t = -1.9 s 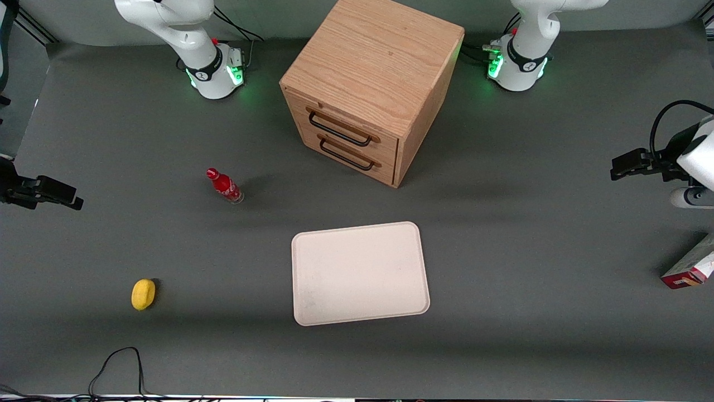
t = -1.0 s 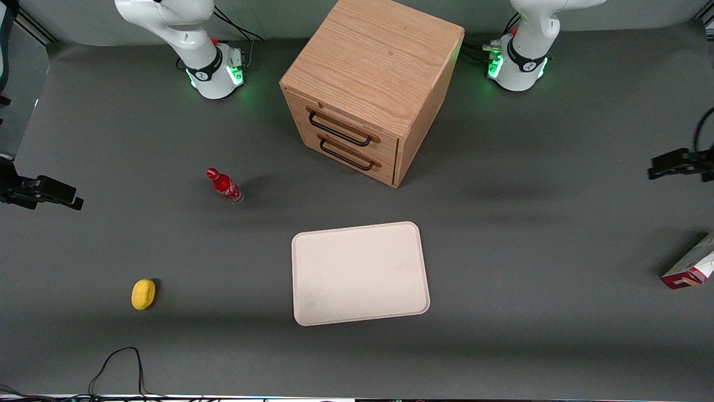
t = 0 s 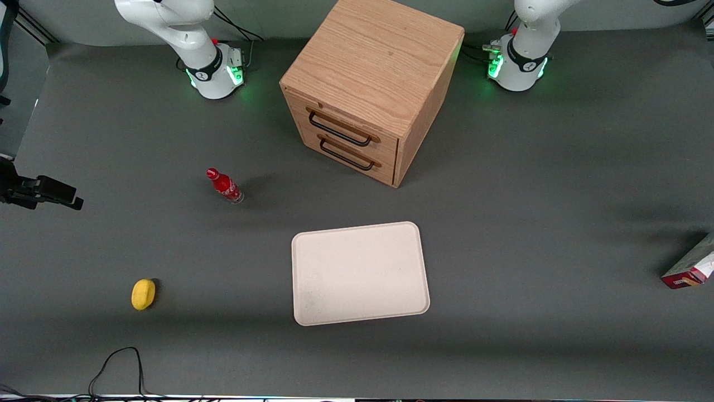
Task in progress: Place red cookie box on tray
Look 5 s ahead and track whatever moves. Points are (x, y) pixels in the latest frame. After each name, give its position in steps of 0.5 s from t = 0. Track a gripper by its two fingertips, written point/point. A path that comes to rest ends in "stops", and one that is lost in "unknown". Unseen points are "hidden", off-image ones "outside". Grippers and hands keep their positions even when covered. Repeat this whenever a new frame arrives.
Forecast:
red cookie box: (703, 258) (703, 258) (703, 258) (703, 258) (703, 258) (703, 258) (704, 259) hidden hidden hidden (607, 203)
gripper: outside outside outside outside (711, 229)/outside (713, 243)/outside outside outside outside outside (680, 198)/(681, 198)

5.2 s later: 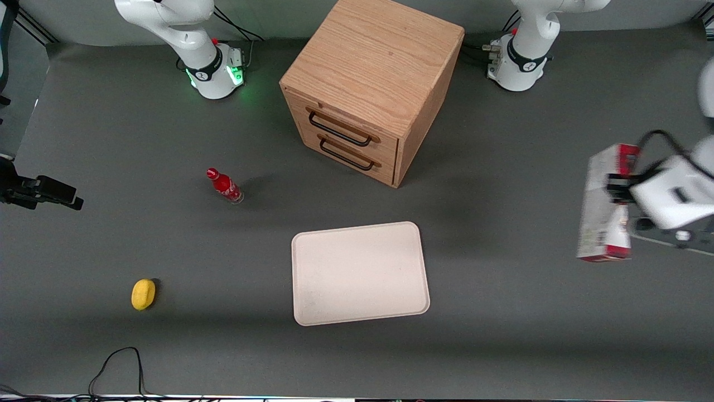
red cookie box: (607, 203) (524, 201) (442, 199) (421, 222) (410, 248) (413, 258) stops
gripper: (622, 199)/(623, 199) (475, 184)/(476, 184) (432, 186)/(433, 186) (410, 229)/(411, 229) (409, 244)/(410, 244) (413, 256)/(414, 256) (405, 259)/(422, 258) (411, 237)/(448, 233) (455, 181)/(501, 178) (582, 177)/(633, 175) (613, 193)/(663, 189)

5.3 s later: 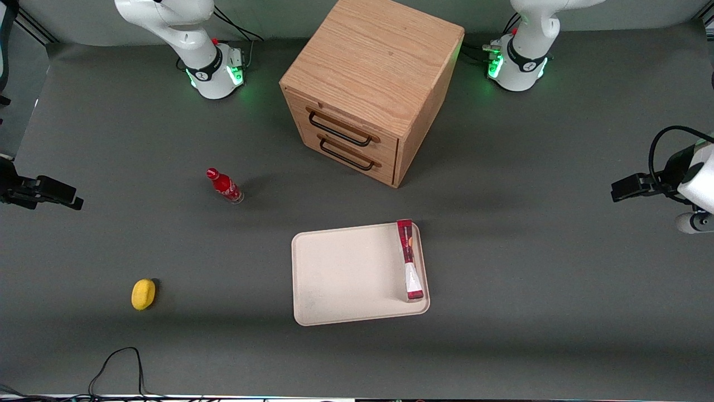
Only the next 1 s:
gripper: (615, 197)/(664, 192) (609, 182)/(657, 177) (601, 174)/(647, 170)

